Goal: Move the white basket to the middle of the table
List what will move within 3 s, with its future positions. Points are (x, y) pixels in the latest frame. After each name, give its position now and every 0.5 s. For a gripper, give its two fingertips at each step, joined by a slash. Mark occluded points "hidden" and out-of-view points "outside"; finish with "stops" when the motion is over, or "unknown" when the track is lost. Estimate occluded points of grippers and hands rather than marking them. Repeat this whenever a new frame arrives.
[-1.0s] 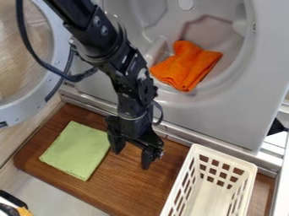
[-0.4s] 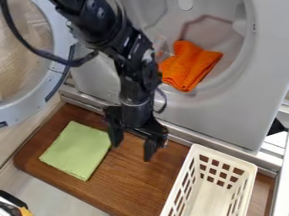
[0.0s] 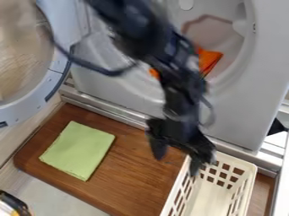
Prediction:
white plastic basket: (210, 191) (210, 191) (215, 195) (207, 188) (186, 174) (166, 164) (145, 153)
black robot gripper: (158, 159)/(193, 175) (169, 179)/(202, 197) (177, 191)/(194, 201) (168, 181)/(178, 186) (148, 161)/(157, 166) (131, 152)/(140, 157) (115, 144)/(122, 148)

